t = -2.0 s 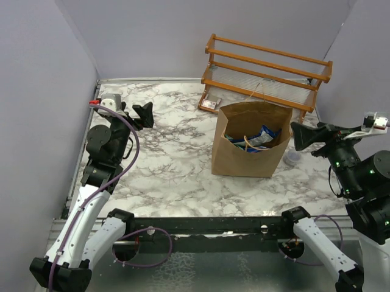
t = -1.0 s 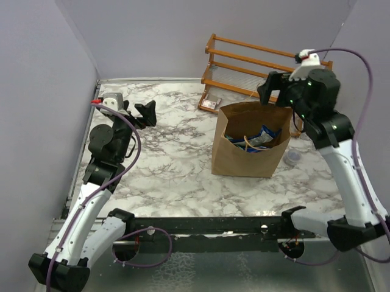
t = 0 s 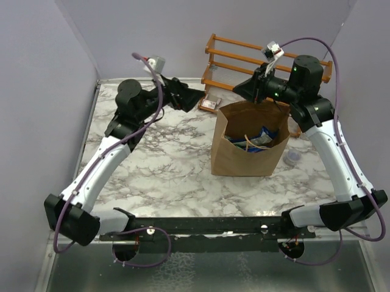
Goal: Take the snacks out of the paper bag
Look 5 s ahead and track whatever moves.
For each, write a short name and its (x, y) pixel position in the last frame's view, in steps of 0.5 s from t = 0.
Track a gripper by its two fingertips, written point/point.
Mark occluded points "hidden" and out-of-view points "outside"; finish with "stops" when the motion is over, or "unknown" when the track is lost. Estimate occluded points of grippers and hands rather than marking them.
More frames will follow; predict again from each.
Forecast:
brown paper bag: (250, 140) (250, 140) (250, 140) (243, 138) (233, 136) (222, 133) (197, 131) (182, 134) (176, 133) (185, 135) (184, 134)
blue and red crisp packet: (256, 149) (256, 149) (256, 149) (251, 149) (244, 149) (237, 150) (222, 139) hidden hidden (207, 143) (204, 143)
blue and green crisp packet: (257, 138) (257, 138) (257, 138) (248, 135) (235, 131) (222, 126) (195, 122) (180, 125) (177, 126) (184, 124) (184, 124)
teal candy pouch: (239, 145) (239, 145) (239, 145) (235, 144) (230, 142) (225, 141) (204, 136) (188, 139) (180, 140) (189, 140) (190, 138)
left gripper: (205, 92)/(201, 94) (246, 90)/(243, 92) (259, 95)/(255, 97) (248, 93)/(245, 96) (229, 89)/(226, 92) (209, 85)/(207, 89) (178, 90)/(176, 93) (161, 96)/(159, 100) (163, 91)/(162, 96) (177, 93)/(174, 97) (176, 89)/(173, 93)
right gripper: (233, 89)/(238, 88) (252, 86)/(256, 85) (292, 97)/(315, 94) (284, 108)/(306, 104) (262, 120)/(276, 117) (240, 132)/(245, 129) (219, 142)/(223, 138) (188, 151)/(191, 145) (179, 155)/(183, 149) (200, 147)/(205, 142) (203, 145)/(207, 138)

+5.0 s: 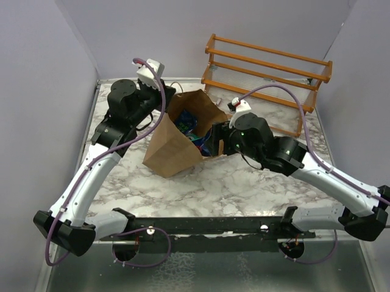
brown paper bag: (185, 134) (171, 133) (169, 138) (173, 147) (174, 149) (174, 149) (174, 144) (175, 143) (175, 139) stops
blue and red crisp packet: (205, 143) (187, 149) (183, 156) (186, 163) (186, 164) (189, 162) (187, 152) (195, 135) (237, 118) (263, 120) (232, 131)
blue and green crisp packet: (185, 123) (176, 127) (175, 131) (176, 136) (178, 136) (179, 136) (175, 133) (174, 132) (171, 131) stops
teal candy pouch: (191, 138) (179, 140) (175, 144) (175, 150) (176, 151) (177, 150) (172, 148) (170, 147) (170, 144) stops
teal candy pouch: hidden hidden hidden (169, 156) (170, 157) (171, 157) (167, 153) (167, 152) (165, 150) stops
left gripper: (176, 89)/(174, 93) (164, 79)/(162, 84) (165, 87)/(163, 91) (172, 103)/(170, 107) (177, 109)/(174, 112) (178, 112)/(175, 115) (177, 113)/(175, 116) (176, 113)/(174, 116) (172, 110)/(170, 113) stops
right gripper: (204, 145)/(208, 137) (187, 150)/(189, 142) (186, 155)/(188, 147) (193, 159)/(195, 152) (194, 162)/(196, 154) (196, 159)/(197, 152) (195, 150)/(197, 146) (196, 134)/(198, 131) (237, 117)/(240, 116) (260, 119)/(263, 117) (233, 129)/(235, 127)

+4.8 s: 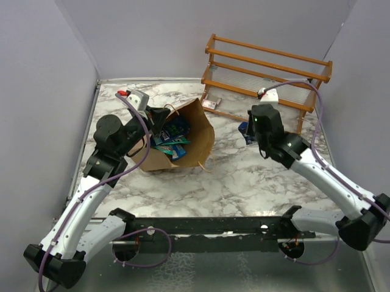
brown paper bag: (174, 138) (174, 138) (174, 139) (176, 142) (177, 145) stops
blue and red crisp packet: (249, 132) (221, 130) (229, 134) (235, 136) stops
blue and green crisp packet: (171, 131) (171, 131) (171, 131) (174, 133) (176, 134) (176, 134) (176, 135) (178, 137) (177, 138) (178, 143) (186, 145)
teal candy pouch: (171, 142) (171, 142) (172, 143) (173, 145) (174, 145) (175, 146) (175, 146) (175, 149) (175, 150) (174, 150) (173, 146)
teal candy pouch: (165, 149) (165, 149) (165, 149) (167, 151) (168, 152) (169, 153) (169, 154) (170, 156) hidden hidden hidden
left gripper: (170, 109)/(168, 113) (170, 109)/(168, 113) (171, 110)/(168, 113) (175, 113)/(173, 116) (178, 114)/(175, 118) (179, 115)/(176, 118) (179, 115)/(177, 118) (179, 116)/(176, 119) (178, 117)/(176, 120) stops
right gripper: (248, 129)/(250, 127) (223, 130)/(225, 127) (233, 132)/(234, 128) (247, 133)/(248, 126) (236, 138)/(242, 129) (206, 156)/(212, 143) (193, 161)/(196, 147) (180, 156)/(183, 144) (172, 151)/(175, 142) (176, 145)/(178, 139) (193, 142)/(194, 138)

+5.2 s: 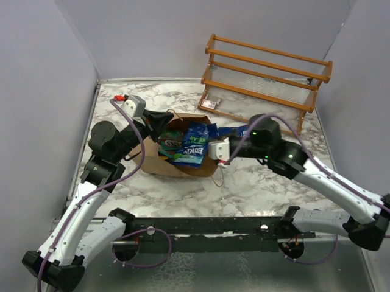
brown paper bag: (179, 146) (179, 144) (179, 144) (179, 145) (179, 146) (181, 148) (183, 150) (183, 151) stops
blue and green crisp packet: (194, 144) (228, 120) (235, 121) (235, 128) stops
teal candy pouch: (172, 142) (173, 141) (173, 141) (174, 142) (175, 143) (177, 145) (181, 148) (182, 151) (182, 152) stops
teal candy pouch: (167, 151) (167, 151) (168, 152) (168, 152) (169, 153) (171, 155) (174, 158) stops
left gripper: (174, 114)/(171, 117) (173, 113)/(170, 116) (172, 113)/(170, 116) (172, 113)/(170, 116) (173, 115)/(171, 118) (178, 121)/(176, 124) (189, 134)/(186, 137) (194, 136)/(191, 139) (193, 137)/(191, 140) (191, 136)/(189, 139) (188, 133)/(185, 136)
right gripper: (207, 142)/(209, 139) (240, 128)/(243, 126) (240, 127)/(242, 125) (230, 130)/(233, 127) (226, 135)/(229, 129) (226, 142)/(231, 132) (226, 150)/(235, 136) (211, 179)/(213, 171) (187, 182)/(190, 175) (182, 176)/(186, 167) (178, 168)/(182, 160)

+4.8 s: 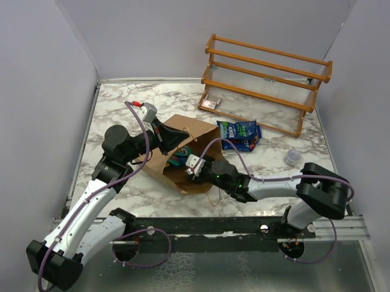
brown paper bag: (182, 154) (182, 153) (182, 153) (179, 150) (177, 147) (177, 145) (177, 145) (177, 144) (177, 144) (179, 148) (181, 152)
teal candy pouch: (179, 153) hidden hidden (174, 150) (197, 145) (240, 116) (237, 137) (226, 150) (229, 161) (234, 166) (238, 167)
teal candy pouch: (174, 160) hidden hidden (169, 156) (165, 149) (164, 147) (163, 146) (162, 146) (162, 146) (166, 150) (171, 157)
small blue snack packet: (181, 160) hidden hidden (180, 159) (177, 156) (177, 154) (177, 154) (177, 153) (177, 153) (178, 155) (180, 160)
left gripper: (189, 134)/(186, 137) (185, 131)/(183, 134) (182, 127)/(179, 130) (173, 116)/(170, 120) (167, 110)/(164, 114) (165, 109)/(162, 113) (164, 108)/(161, 111) (163, 108)/(160, 112) (162, 108)/(160, 112) (172, 117)/(170, 120) (181, 134)/(179, 137)
right gripper: (182, 170)/(186, 162) (171, 164)/(175, 156) (167, 159)/(170, 155) (178, 153)/(180, 150) (213, 139)/(215, 136) (254, 121)/(256, 118) (245, 140)/(248, 137) (228, 154)/(230, 151) (233, 162)/(235, 159) (239, 161)/(246, 149) (240, 156)/(252, 140)

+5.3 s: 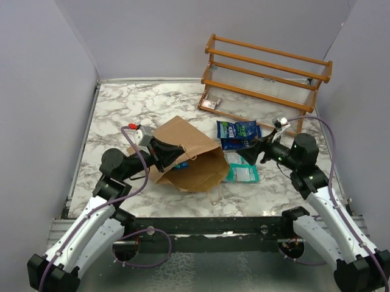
brown paper bag: (181, 155) (181, 157) (181, 157) (181, 157) (180, 157) (178, 157) (177, 161) (174, 161) (173, 155) (171, 146) (171, 145)
teal candy pouch: (174, 163) (175, 164) (175, 164) (174, 164) hidden hidden hidden (166, 160) (177, 142) (196, 111) (244, 95)
small blue snack packet: (182, 164) (183, 164) (183, 164) (182, 164) hidden hidden hidden (174, 156) (172, 156) stops
left gripper: (184, 149)/(182, 152) (187, 147)/(185, 150) (186, 143)/(184, 146) (184, 140)/(182, 143) (182, 137)/(180, 140) (179, 136)/(177, 139) (173, 134)/(171, 138) (166, 127)/(164, 130) (158, 115)/(155, 118) (147, 102)/(144, 105) (146, 103)/(143, 105)
right gripper: (236, 151)/(250, 141) (211, 185)/(213, 177) (187, 185)/(190, 179) (180, 178)/(184, 171) (166, 175)/(170, 167) (159, 170)/(163, 163) (163, 166)/(165, 162) (175, 165)/(177, 161) (191, 149)/(193, 146) (211, 121)/(213, 118) (249, 113)/(252, 111)

